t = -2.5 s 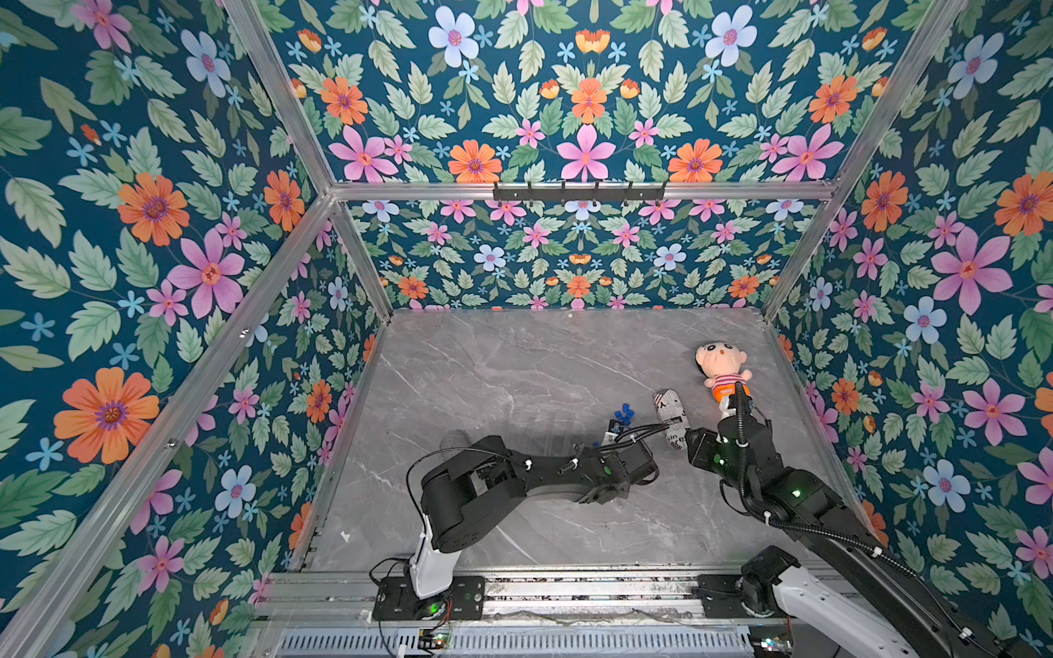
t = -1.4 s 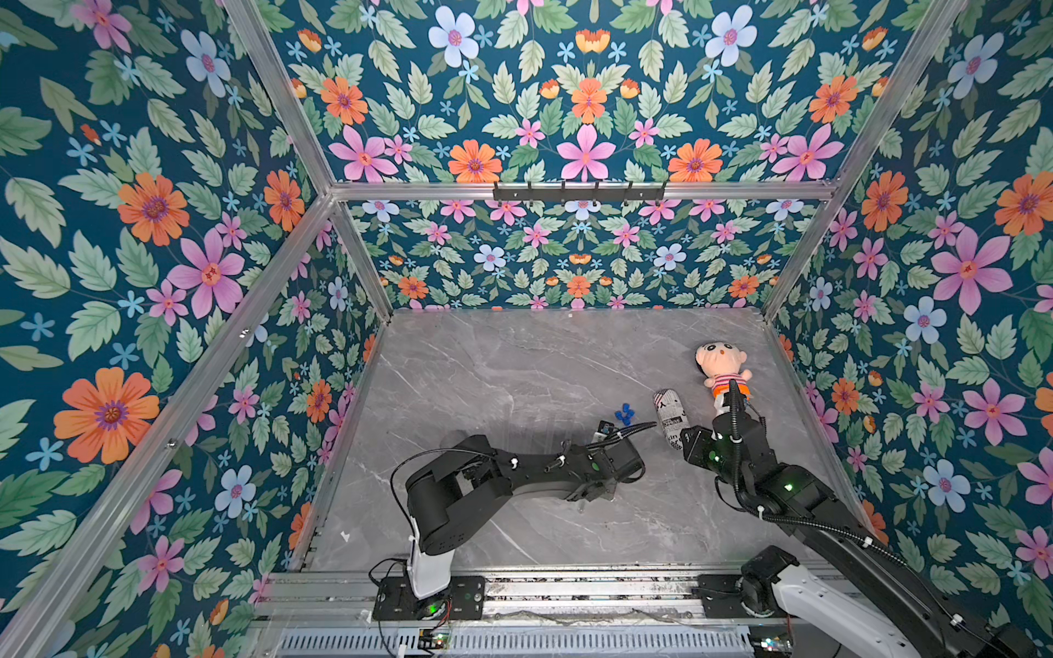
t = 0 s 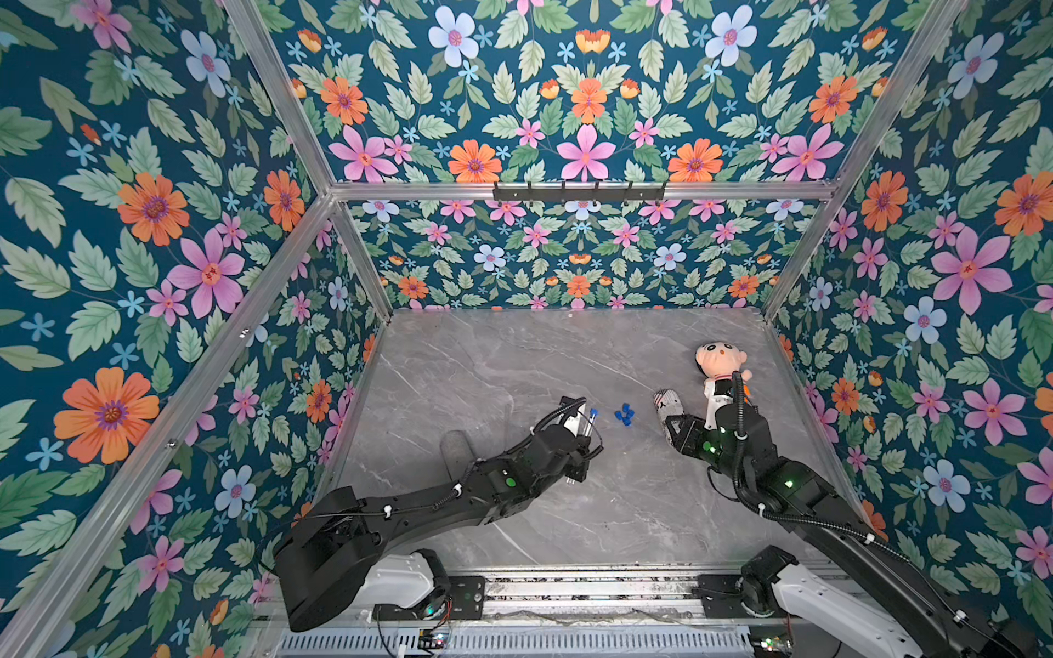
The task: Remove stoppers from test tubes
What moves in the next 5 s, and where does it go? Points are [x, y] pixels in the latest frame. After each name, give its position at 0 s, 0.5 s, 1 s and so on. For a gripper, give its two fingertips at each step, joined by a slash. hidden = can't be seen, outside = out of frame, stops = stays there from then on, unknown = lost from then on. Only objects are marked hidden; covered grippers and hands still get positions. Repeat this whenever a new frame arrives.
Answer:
robot's right gripper: [667, 419]/[679, 423] [630, 403]/[642, 407] [609, 393]/[621, 398] [599, 399]/[609, 403] stops

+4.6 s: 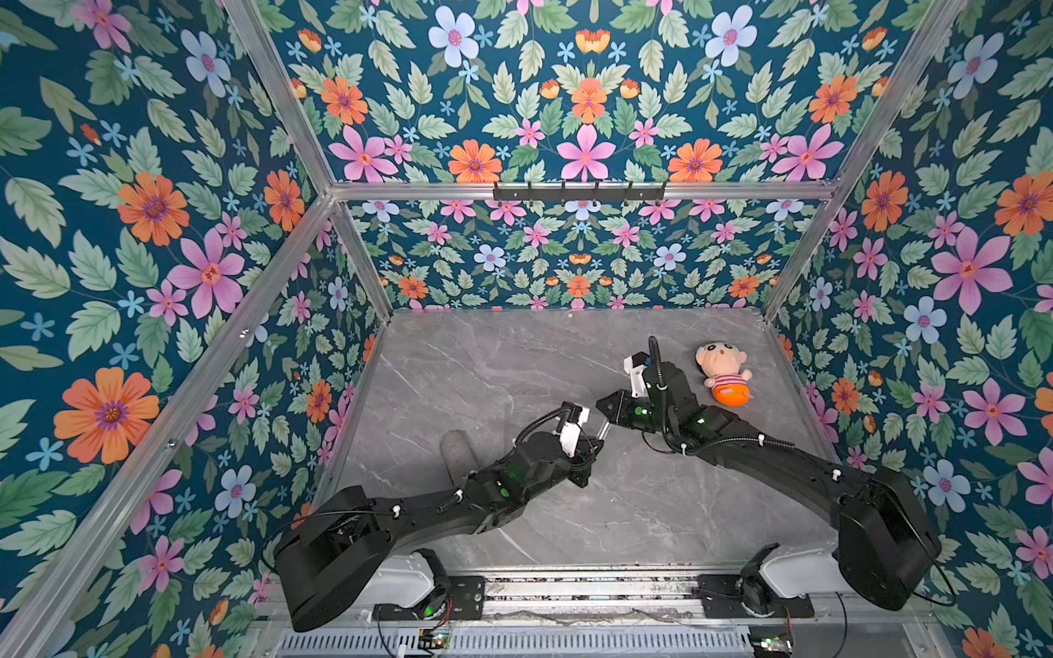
robot's left gripper: [597, 440]/[603, 443] [596, 442]/[602, 445] [593, 444]/[598, 447] [596, 436]/[602, 439] [586, 445]/[592, 446] [581, 448]/[590, 449] [579, 442]/[594, 445] [581, 423]/[598, 427] [559, 421]/[578, 426] [551, 428]/[569, 432] [551, 429]/[569, 434]
robot's right gripper: [600, 403]/[603, 404] [602, 406]/[606, 407] [621, 390]/[624, 391] [656, 404]/[660, 405] [671, 425]/[675, 426] [671, 428]/[675, 430] [670, 428]/[674, 429] [663, 416]/[668, 417] [644, 400]/[649, 402] stops

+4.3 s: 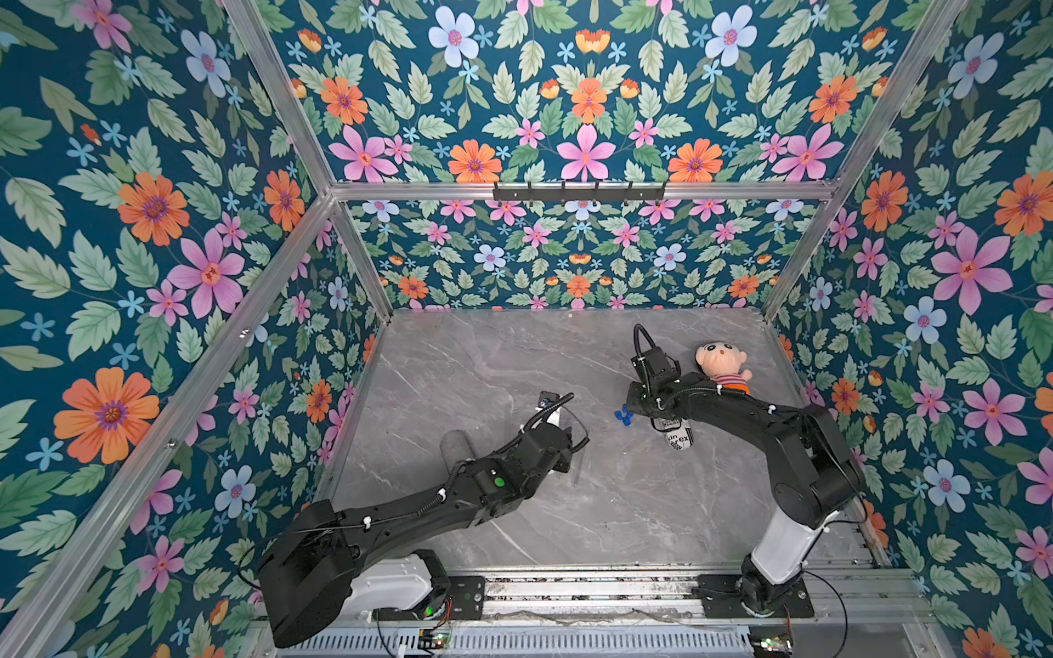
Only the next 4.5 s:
robot's left gripper: [552, 426]/[571, 431] [551, 428]/[569, 433] [551, 429]/[570, 434] [551, 429]/[570, 434] [552, 427]/[571, 432] [540, 413]/[561, 418] [464, 393]/[490, 390] [409, 415]/[435, 405] [398, 420]/[424, 410] [414, 404]/[441, 398]
robot's right gripper: [637, 402]/[642, 403] [640, 404]/[644, 405] [640, 401]/[645, 402] [639, 401]/[645, 402] [636, 394]/[645, 396] [654, 377]/[668, 380] [719, 414]/[736, 419] [742, 418]/[763, 427] [739, 413]/[760, 421] [718, 402]/[751, 410]

